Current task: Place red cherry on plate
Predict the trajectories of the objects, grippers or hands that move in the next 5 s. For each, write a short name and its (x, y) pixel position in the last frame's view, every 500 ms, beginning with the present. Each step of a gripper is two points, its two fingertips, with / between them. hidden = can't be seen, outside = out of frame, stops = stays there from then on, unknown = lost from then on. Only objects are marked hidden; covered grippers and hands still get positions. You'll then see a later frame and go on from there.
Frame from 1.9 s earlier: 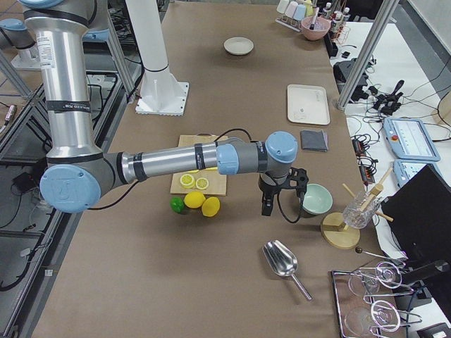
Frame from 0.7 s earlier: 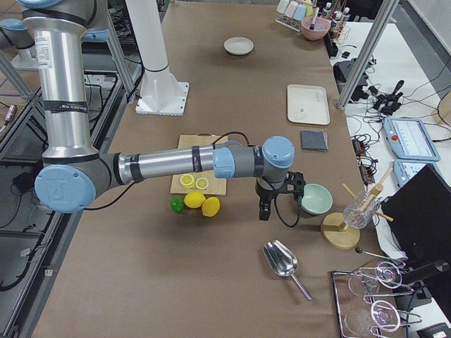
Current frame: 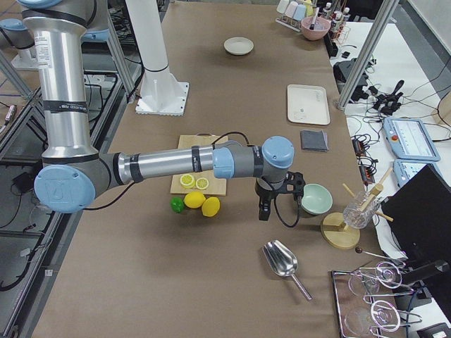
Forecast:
round cream plate: (238, 46) (238, 46) (238, 46) (238, 46) (238, 46) (238, 46) (238, 46) (238, 47) (238, 46) (240, 50) (246, 60)
left gripper: (264, 220)/(264, 217) (264, 220)/(264, 217) (264, 220)/(264, 217) (264, 220)/(264, 217) (263, 220)/(263, 217) (263, 219)/(263, 216) (263, 218)/(263, 215) (264, 217)/(265, 213) (265, 216)/(266, 213) (265, 208)/(266, 204) (266, 188)/(267, 185)
right gripper: outside outside outside outside outside (255, 26)/(256, 24) (246, 36)/(246, 34) (242, 41)/(242, 39) (241, 40)/(242, 38) (243, 43)/(243, 41) (247, 52)/(248, 51)

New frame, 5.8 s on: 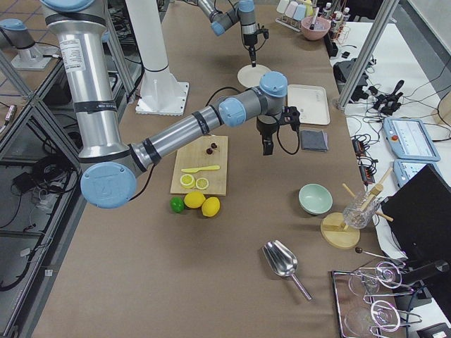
round cream plate: (254, 76) (249, 84) (244, 92) (238, 100) stops
pair of dark red cherries: (211, 149) (211, 149) (211, 149) (211, 149) (211, 149) (211, 149) (212, 148) (212, 147) (212, 146) (221, 131) (231, 115)
left gripper: (267, 156)/(268, 153) (261, 150)/(263, 147) (254, 144)/(257, 141) (248, 138)/(251, 135) (238, 142)/(242, 140) (228, 147)/(233, 145) (222, 149)/(226, 146) (219, 148)/(224, 145) (216, 147)/(221, 144) (225, 133)/(230, 129) (234, 116)/(239, 112)
right gripper: (254, 67)/(254, 66) (251, 72)/(251, 70) (248, 77)/(248, 75) (245, 82)/(245, 80) (250, 80)/(251, 78) (256, 77)/(257, 75) (259, 75)/(261, 73) (260, 75)/(261, 73) (260, 75)/(261, 73) (265, 70)/(265, 68) (269, 66)/(270, 64)

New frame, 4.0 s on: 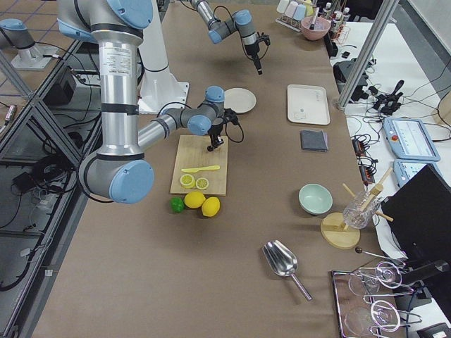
pair of dark red cherries: (212, 146) (221, 131) (231, 115) (239, 101) (237, 102) (236, 102) (235, 102) hidden hidden hidden (235, 102)
left gripper: (216, 147)/(221, 144) (225, 132)/(230, 128) (234, 116)/(239, 112) (242, 102)/(246, 99) (242, 100)/(246, 97) (243, 98)/(245, 96) (245, 101)/(248, 99) (257, 124)/(261, 121) (264, 153)/(269, 150) (257, 199)/(261, 194) (250, 233)/(252, 227)
right gripper: (260, 75)/(261, 73) (265, 70)/(265, 68) (269, 66)/(270, 64) (273, 63)/(274, 61) (274, 63)/(275, 60) (274, 62)/(275, 60) (275, 58)/(276, 56) (277, 39)/(277, 37) (278, 25)/(278, 23) outside outside

